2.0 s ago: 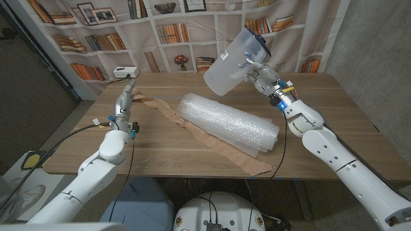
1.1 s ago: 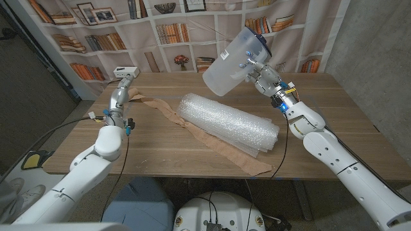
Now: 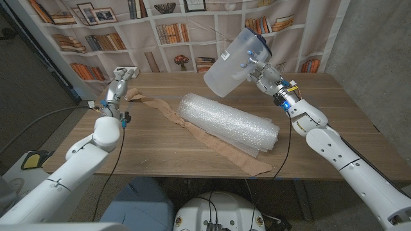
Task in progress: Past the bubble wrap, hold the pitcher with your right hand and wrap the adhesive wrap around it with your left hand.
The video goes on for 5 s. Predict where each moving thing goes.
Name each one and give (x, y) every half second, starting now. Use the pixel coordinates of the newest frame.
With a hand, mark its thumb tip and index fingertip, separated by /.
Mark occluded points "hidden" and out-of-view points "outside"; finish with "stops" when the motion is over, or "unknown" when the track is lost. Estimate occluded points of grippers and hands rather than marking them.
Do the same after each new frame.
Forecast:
left robot hand: (132, 71)/(124, 69) (133, 69)/(124, 67) (131, 68)/(122, 66) (126, 68)/(116, 66) (123, 68)/(112, 66) (121, 67)/(110, 65) (121, 68)/(110, 65) (124, 70)/(113, 64) (126, 71)/(115, 63) (128, 73)/(118, 62) (129, 74)/(118, 63)

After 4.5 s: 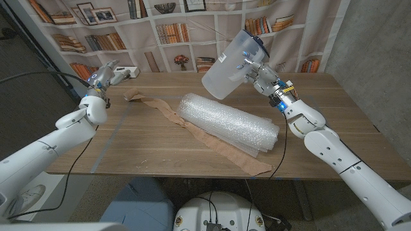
left robot hand: (128, 73)/(118, 62) (129, 74)/(118, 63) (130, 75)/(118, 65) (130, 78)/(122, 67) (130, 80)/(123, 69) (128, 83)/(120, 74) (128, 86)/(119, 77) (128, 88)/(118, 79) (127, 89)/(118, 80) (128, 90)/(118, 82) (129, 91)/(118, 84)

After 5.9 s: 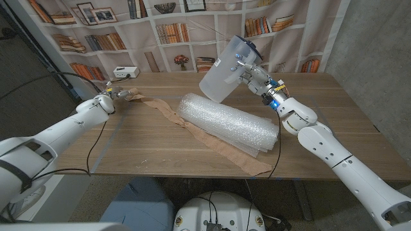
left robot hand: (130, 92)/(120, 87) (131, 93)/(121, 89) (132, 93)/(122, 89) (133, 94)/(123, 90) (133, 94)/(124, 90) (132, 95)/(125, 90) (134, 97)/(127, 90) (137, 94)/(129, 87) (139, 88)/(131, 80) (141, 81)/(132, 73) (143, 75)/(134, 68)

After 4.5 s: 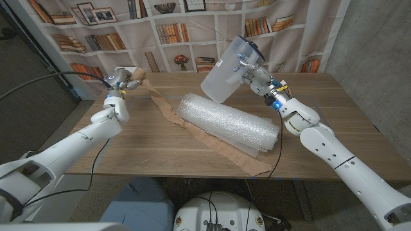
translucent plastic pitcher: (232, 69) (232, 66) (232, 65) (229, 64) (227, 62) (226, 61) (230, 60) (233, 60) (237, 60) (239, 59) (240, 58)
tan adhesive wrap: (195, 129) (193, 128) (191, 126) (191, 126) (191, 126) (190, 126) (189, 124) (188, 124) (187, 122) (185, 119) (184, 116)
left robot hand: (141, 81)/(132, 73) (143, 75)/(134, 68) (146, 70)/(137, 62) (148, 69)/(138, 62) (149, 68)/(139, 62) (149, 67)/(139, 60) (147, 63)/(136, 56) (145, 59)/(135, 52) (147, 55)/(136, 48) (148, 50)/(137, 43) (154, 43)/(142, 35)
right robot hand: (240, 56)/(243, 68) (241, 53)/(244, 65) (243, 51)/(245, 64) (243, 49)/(245, 64) (244, 48)/(245, 65) (245, 46)/(246, 65) (249, 45)/(250, 63) (252, 44)/(253, 63) (255, 44)/(255, 62) stops

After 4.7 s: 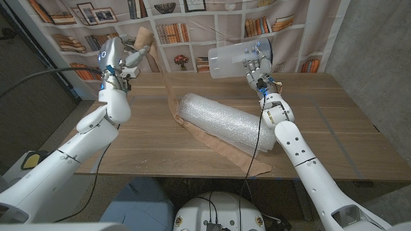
translucent plastic pitcher: (240, 58) (240, 58) (240, 58) (237, 56) (236, 55) (235, 55) (234, 56) (230, 57) (229, 59) (227, 59) (226, 60)
tan adhesive wrap: (184, 118) (184, 114) (184, 110) (185, 106) (189, 102) (191, 99) (192, 98) (194, 95) (195, 93) (197, 91) (199, 88)
left robot hand: (148, 47)/(137, 40) (157, 40)/(146, 31) (166, 33)/(155, 22) (173, 26)/(162, 14) (174, 20)/(162, 7) (172, 14)/(159, 3) (172, 9)/(158, 0) (178, 4)/(164, 0) (180, 1)/(167, 0) (181, 0)/(169, 0) (182, 0)/(171, 0)
right robot hand: (258, 44)/(257, 61) (258, 43)/(257, 60) (259, 43)/(258, 60) (259, 42)/(256, 59) (257, 41)/(254, 57) (256, 41)/(253, 57) (255, 42)/(252, 58) (252, 43)/(250, 59) (251, 44)/(248, 60) (249, 45)/(247, 61) (248, 45)/(245, 62)

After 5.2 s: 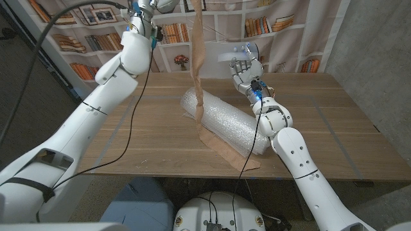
translucent plastic pitcher: (225, 60) (221, 61) (217, 61) (213, 62) (209, 63) (208, 63) (207, 63) (207, 64) (206, 64) (205, 64) (204, 62)
left robot hand: (183, 0)/(173, 0) (186, 0)/(177, 0) (188, 0)/(179, 0) (187, 0)/(177, 0) (183, 0)/(172, 0) (181, 0)/(168, 0) (180, 2)/(167, 0) (180, 7)/(169, 0) (179, 13)/(169, 2) (176, 20)/(167, 10) (173, 27)/(165, 19)
right robot hand: (247, 45)/(245, 62) (243, 45)/(242, 63) (240, 46)/(239, 63) (237, 46)/(236, 64) (235, 47)/(234, 65) (235, 46)/(234, 65) (236, 46)/(235, 65) (237, 46)/(235, 66) (237, 47)/(235, 66) (237, 44)/(236, 64) (237, 41)/(236, 62)

